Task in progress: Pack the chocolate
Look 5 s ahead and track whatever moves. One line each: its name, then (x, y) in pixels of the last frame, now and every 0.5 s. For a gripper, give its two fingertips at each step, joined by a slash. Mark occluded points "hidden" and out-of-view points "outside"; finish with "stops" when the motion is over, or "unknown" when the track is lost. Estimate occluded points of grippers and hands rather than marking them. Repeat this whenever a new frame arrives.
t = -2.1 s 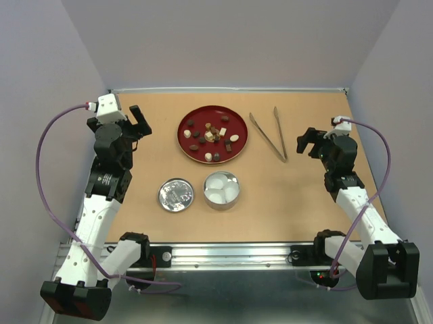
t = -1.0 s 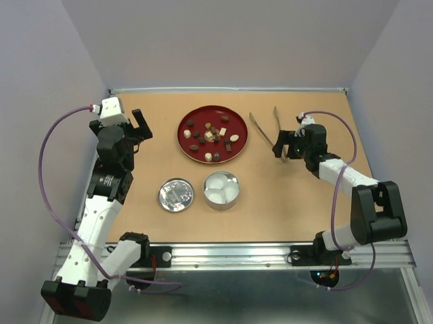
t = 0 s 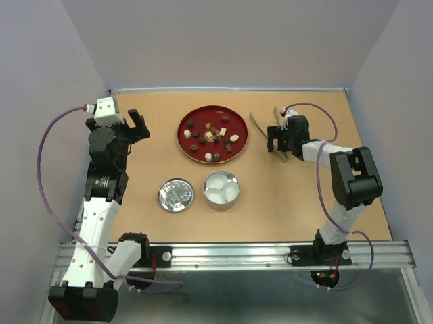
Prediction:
metal tongs: (272, 135) (272, 135) (273, 134) (272, 128) (263, 131) (253, 146) stops
robot's right gripper: (268, 145)/(286, 142) (266, 145)/(284, 142) (273, 144)/(280, 142) (274, 134)/(281, 132) (262, 138)/(268, 136) (252, 154)/(258, 151) (253, 155)/(260, 152) (254, 154)/(262, 151) (250, 156)/(257, 153) (253, 156)/(259, 153) (254, 153)/(260, 150)

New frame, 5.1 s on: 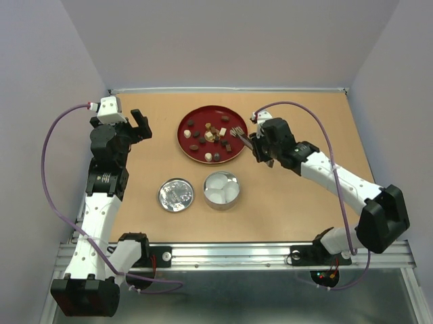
metal tongs: (252, 146) (247, 156) (247, 171) (248, 178) (247, 180) (246, 171) (242, 160) (235, 158) (230, 159) stops
oval white chocolate: (234, 132) (224, 144) (220, 161) (221, 171) (219, 179) (217, 184) stops
robot's right gripper: (254, 152)/(259, 150) (251, 162)/(255, 160) (251, 180)/(254, 177) (253, 186)/(256, 183) (251, 188)/(257, 183) (251, 185)/(256, 181) (245, 163)/(251, 159) (236, 161)/(242, 157) (231, 165)/(237, 159) (229, 165)/(235, 158) (233, 166)/(238, 160)

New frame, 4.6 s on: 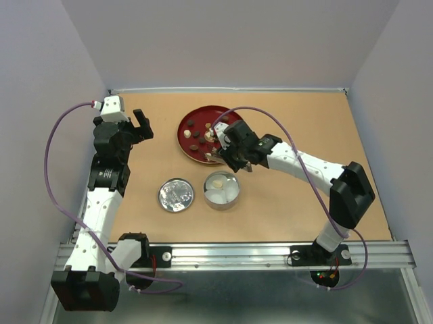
metal tongs: (228, 162) (229, 162) (233, 148) (233, 149) (233, 150) (233, 151) (235, 149) (240, 153) (249, 168) (253, 182) (253, 184)
dark square chocolate: hidden hidden hidden hidden hidden hidden (221, 138) (222, 142) (226, 161) (229, 179) (229, 190)
robot's right gripper: (230, 165)/(235, 159) (232, 165)/(237, 159) (237, 156)/(242, 151) (238, 153)/(244, 148) (237, 155)/(243, 150) (236, 158)/(243, 152) (239, 156)/(243, 152) (243, 154)/(248, 151) (254, 174)/(258, 171) (258, 189)/(262, 186) (256, 192)/(263, 187)

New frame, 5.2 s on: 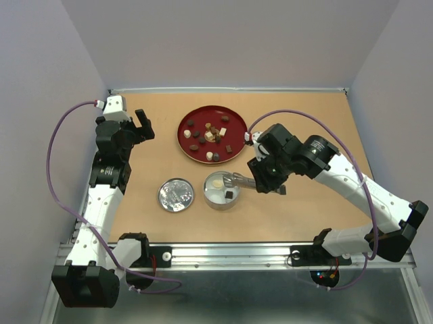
metal tongs: (253, 184) (249, 164) (243, 153) (240, 153) (239, 155) (239, 156) (240, 154) (241, 158) (243, 176) (244, 192) (239, 187)
brown rectangular chocolate: (229, 148) (229, 148) (229, 148) (229, 148) hidden hidden hidden (221, 149) (221, 171) (221, 190) (220, 193)
robot's right gripper: (257, 191)/(264, 186) (254, 170)/(261, 166) (242, 157)/(249, 153) (242, 158)/(249, 153) (242, 161)/(249, 156) (242, 161)/(247, 157) (244, 156)/(248, 154) (245, 162)/(249, 160) (244, 188)/(248, 185) (249, 198)/(252, 195) (247, 199)/(249, 196)

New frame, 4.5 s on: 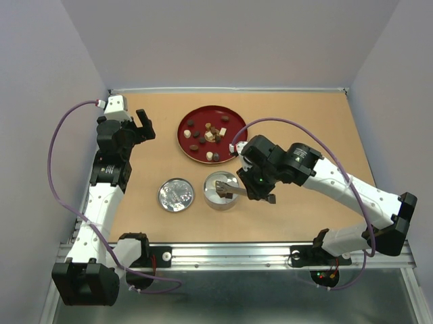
metal tongs: (244, 192) (240, 187) (235, 181) (230, 176) (215, 159) (215, 145) (218, 140) (217, 139) (222, 143) stops
robot's right gripper: (249, 198)/(252, 195) (247, 199)/(249, 196) (243, 201)/(249, 196) (235, 182)/(241, 177) (214, 159)/(220, 154) (218, 147)/(225, 143) (216, 141)/(223, 137) (218, 143)/(226, 138) (226, 150)/(234, 145) (229, 148)/(237, 143) (231, 147)/(235, 144)

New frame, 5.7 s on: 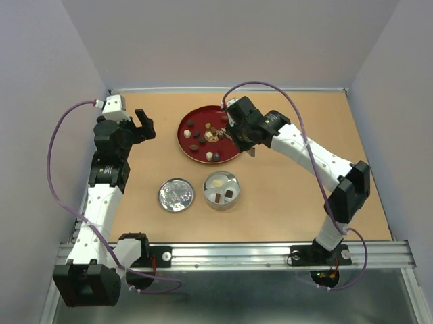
metal tongs: (235, 142) (243, 155) (249, 171) (247, 176) (242, 177) (237, 170) (227, 153) (219, 145) stops
brown square chocolate: (221, 136) (224, 150) (226, 169) (222, 176) (218, 180) (220, 186) stops
robot's right gripper: (239, 146)/(243, 143) (248, 156)/(252, 153) (254, 178)/(258, 175) (248, 181)/(252, 179) (245, 183)/(251, 179) (243, 176)/(249, 172) (230, 159)/(236, 154) (220, 150)/(227, 145) stops

